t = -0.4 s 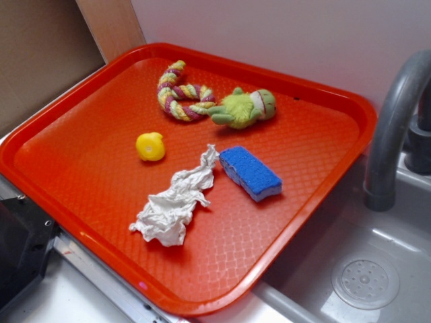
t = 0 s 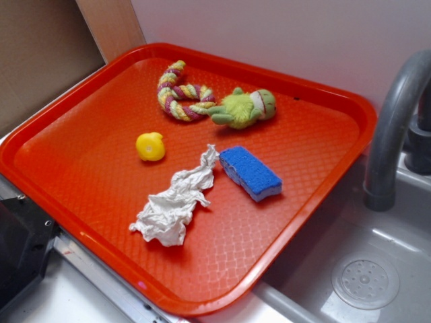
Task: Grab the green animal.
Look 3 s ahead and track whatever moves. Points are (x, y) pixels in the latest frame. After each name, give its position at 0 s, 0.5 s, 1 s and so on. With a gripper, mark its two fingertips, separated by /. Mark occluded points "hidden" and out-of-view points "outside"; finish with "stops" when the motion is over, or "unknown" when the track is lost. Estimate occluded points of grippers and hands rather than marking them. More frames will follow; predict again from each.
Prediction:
green plush animal: (244, 109) (244, 109) (244, 109) (245, 109) (249, 109) (254, 108) (209, 92)
robot's right gripper: outside (55, 4)/(80, 21) (167, 47)/(193, 74) (208, 69)/(234, 98) (231, 86)/(256, 117) (243, 94)/(262, 120) (219, 94)/(235, 113)

